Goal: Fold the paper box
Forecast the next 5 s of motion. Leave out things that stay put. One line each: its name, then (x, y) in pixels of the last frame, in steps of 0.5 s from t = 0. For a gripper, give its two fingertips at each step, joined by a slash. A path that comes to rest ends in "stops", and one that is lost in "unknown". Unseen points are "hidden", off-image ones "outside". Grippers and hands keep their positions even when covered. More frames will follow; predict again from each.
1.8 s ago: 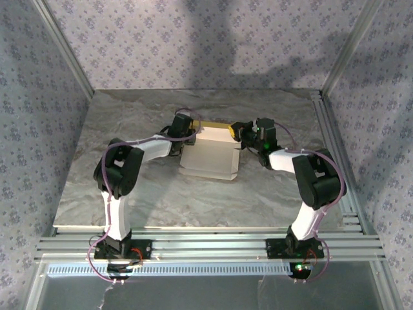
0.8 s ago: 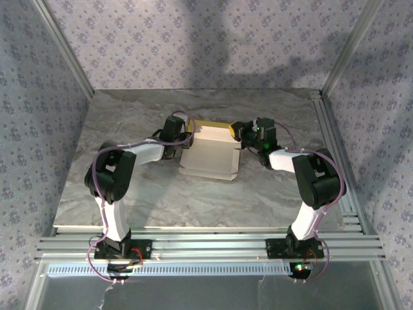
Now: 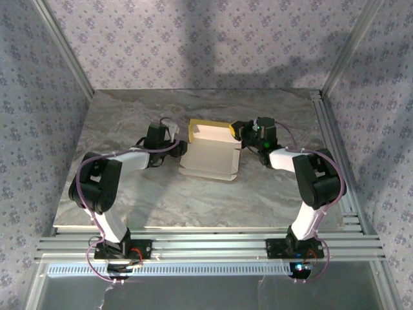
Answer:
robot's left gripper: (176, 144)/(186, 145) (186, 134)/(196, 137) (188, 133)/(192, 134) (188, 135)/(188, 135) (176, 138)/(177, 138) (177, 139)/(177, 139) stops
robot's right gripper: (230, 126)/(230, 126) (230, 125)/(230, 125) (231, 125)/(231, 125) (231, 122)/(232, 130) (247, 113)/(252, 118) (230, 120)/(235, 124) (233, 120)/(235, 124) (231, 125)/(231, 126) (226, 127)/(229, 133) (234, 114)/(238, 120) (226, 121)/(230, 127)

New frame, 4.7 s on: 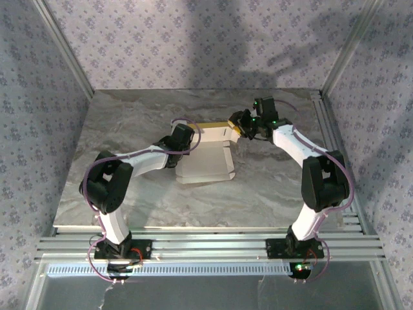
yellow and white paper box: (206, 152) (206, 151) (206, 151) (206, 151) (207, 150) (201, 147) (199, 142) (201, 140) (203, 137) (205, 136) (206, 136)
robot's left gripper: (179, 141)/(179, 141) (179, 141)/(179, 141) (179, 140)/(179, 140) (179, 139)/(179, 139) (180, 140)/(180, 140) (176, 141)/(176, 141) (170, 134)/(170, 134) (170, 140)/(170, 140) (173, 135)/(173, 135) stops
robot's right gripper: (230, 121)/(234, 127) (225, 121)/(229, 126) (233, 117)/(237, 124) (227, 121)/(232, 127) (224, 121)/(225, 123) (223, 117)/(225, 125) (239, 125)/(246, 127) (242, 139)/(243, 142) (230, 125)/(235, 130) (228, 124)/(233, 127) (229, 123)/(229, 123)

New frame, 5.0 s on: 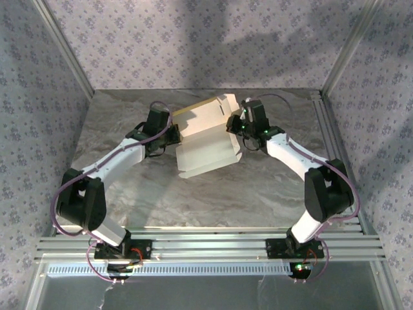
robot's left gripper: (176, 134)/(176, 134) (175, 133)/(175, 133) (173, 134)/(173, 134) (176, 130)/(176, 130) (176, 127)/(176, 127) (177, 128)/(177, 128) (177, 128)/(177, 128) (177, 129)/(177, 129) (176, 131)/(176, 131) (172, 127)/(172, 127) (175, 130)/(175, 130)
robot's right gripper: (229, 123)/(229, 123) (224, 122)/(224, 122) (221, 131)/(221, 131) (238, 115)/(250, 113) (249, 128)/(251, 136) (234, 117)/(235, 124) (229, 115)/(230, 121) (227, 119)/(227, 121) (226, 126)/(226, 126) (239, 118)/(250, 118) (232, 113)/(243, 109)

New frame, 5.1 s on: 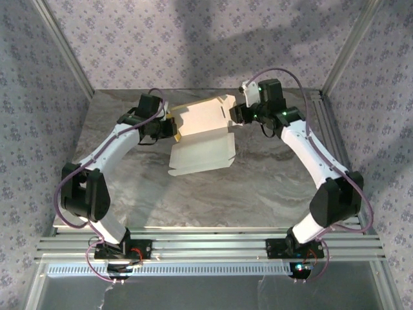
yellow and white paper box: (202, 134) (205, 134) (205, 135) (206, 136) (206, 136) (205, 136) (204, 137) (205, 136) (203, 142) (203, 143) (201, 147)
robot's left gripper: (175, 131)/(175, 131) (176, 131)/(176, 131) (177, 132)/(177, 132) (180, 130)/(180, 130) (181, 131)/(181, 131) (180, 130)/(180, 130) (182, 129)/(182, 129) (177, 131)/(177, 131) (176, 138)/(176, 138) (179, 138)/(179, 138) (180, 138)/(180, 138)
robot's right gripper: (231, 112)/(242, 108) (231, 109)/(231, 109) (226, 116)/(227, 116) (232, 116)/(245, 111) (231, 116)/(237, 113) (229, 118)/(229, 117) (223, 119)/(231, 116) (253, 107)/(267, 104) (250, 123)/(253, 124) (235, 127)/(239, 126) (230, 130)/(234, 128)

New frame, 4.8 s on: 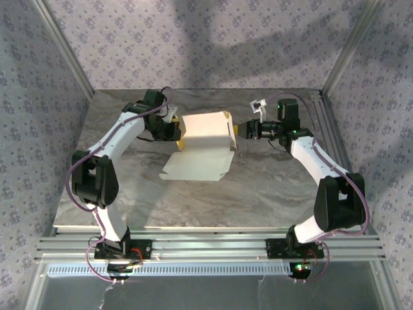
robot's right gripper: (232, 129)/(236, 128) (230, 131)/(234, 128) (227, 133)/(231, 130) (223, 135)/(229, 131) (223, 133)/(228, 130) (225, 133)/(230, 130) (227, 130)/(232, 128) (230, 130)/(233, 129) (232, 128)/(233, 128) stops

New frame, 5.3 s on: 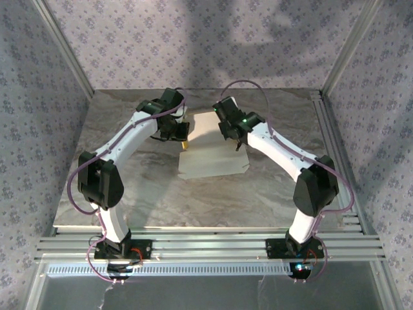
robot's right gripper: (234, 125)/(235, 125) (235, 123)/(236, 123) (235, 123)/(236, 123) (235, 127)/(238, 126) (233, 132)/(238, 130) (235, 134)/(240, 133) (238, 130)/(238, 130) (237, 127)/(237, 126) (235, 122)/(246, 120) (232, 125)/(241, 124) (236, 121)/(236, 121)

